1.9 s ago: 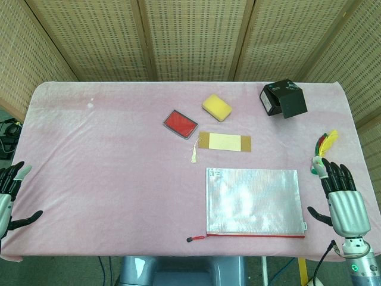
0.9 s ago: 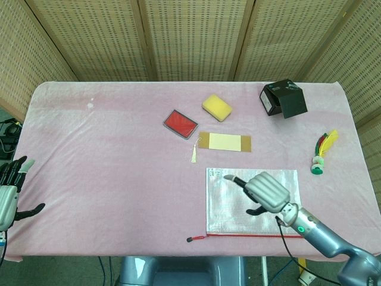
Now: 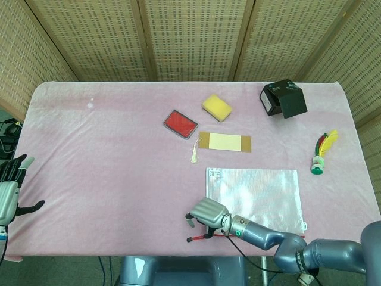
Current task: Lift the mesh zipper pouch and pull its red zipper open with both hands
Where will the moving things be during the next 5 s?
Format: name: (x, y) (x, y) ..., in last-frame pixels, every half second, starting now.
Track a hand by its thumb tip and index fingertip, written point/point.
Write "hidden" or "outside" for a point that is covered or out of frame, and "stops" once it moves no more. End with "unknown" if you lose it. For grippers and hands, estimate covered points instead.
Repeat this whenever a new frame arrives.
mesh pouch with red zipper: (254, 203) (254, 203) (254, 203) (254, 203) (254, 203) (248, 198) (231, 189) (222, 188) (219, 186) stops
left robot hand: (45, 201)/(33, 158) (45, 202)/(35, 159) (45, 201)/(34, 158) (45, 202)/(35, 159) (45, 202)/(35, 159) (45, 203)/(35, 159) (45, 202)/(35, 159) (67, 190)/(62, 147) (123, 184)/(128, 148) (156, 184)/(163, 156) (171, 187)/(174, 158)
right robot hand: (204, 237)/(193, 226) (200, 240)/(192, 231) (199, 242)/(193, 234) (198, 238)/(196, 235) (196, 238)/(195, 235) (189, 219)/(189, 215) (179, 189)/(180, 186) (174, 184)/(176, 180) (172, 178)/(175, 175) (175, 175)/(177, 172) (175, 174)/(178, 171)

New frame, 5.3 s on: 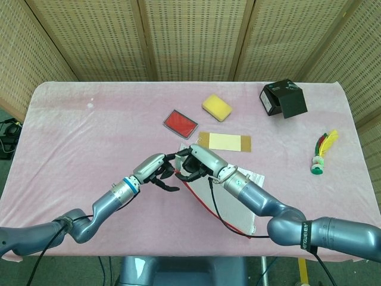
mesh pouch with red zipper: (219, 185) (218, 184) (215, 180) (209, 167) (201, 164) (197, 165) (195, 162) (192, 158) (188, 154) (185, 151) (180, 147)
left robot hand: (179, 189)/(180, 160) (180, 179)/(180, 167) (178, 175)/(179, 170) (176, 173)/(177, 169) (176, 170)/(177, 166) (176, 166)/(176, 163) (175, 163)/(175, 159) (171, 158)/(170, 154) (165, 151)/(163, 148) (161, 147)/(159, 144) (157, 142)/(153, 139)
right robot hand: (176, 174)/(178, 170) (176, 173)/(179, 170) (181, 176)/(183, 172) (186, 182)/(189, 178) (187, 181)/(189, 176) (189, 180)/(190, 176) (191, 180)/(192, 175) (191, 178)/(193, 174) (193, 178)/(195, 174) (199, 178)/(200, 175) (207, 179)/(209, 175)

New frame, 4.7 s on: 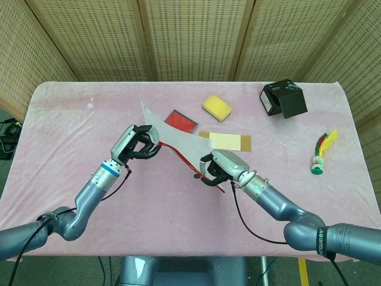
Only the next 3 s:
mesh pouch with red zipper: (183, 150) (178, 146) (175, 143) (173, 140) (173, 140) (177, 151) (180, 161)
tan bookmark with tassel: (224, 142) (224, 142) (224, 141) (224, 141) (224, 141) (228, 141) (232, 141)
left robot hand: (160, 145)/(157, 142) (154, 140)/(151, 137) (150, 136)/(146, 134) (147, 132)/(143, 130) (147, 132)/(142, 129) (149, 143)/(145, 117) (151, 154)/(148, 104)
right robot hand: (201, 178)/(203, 175) (212, 180)/(213, 176) (220, 180)/(222, 177) (225, 182)/(227, 178) (228, 182)/(230, 179) (230, 187)/(229, 177) (230, 192)/(226, 175)

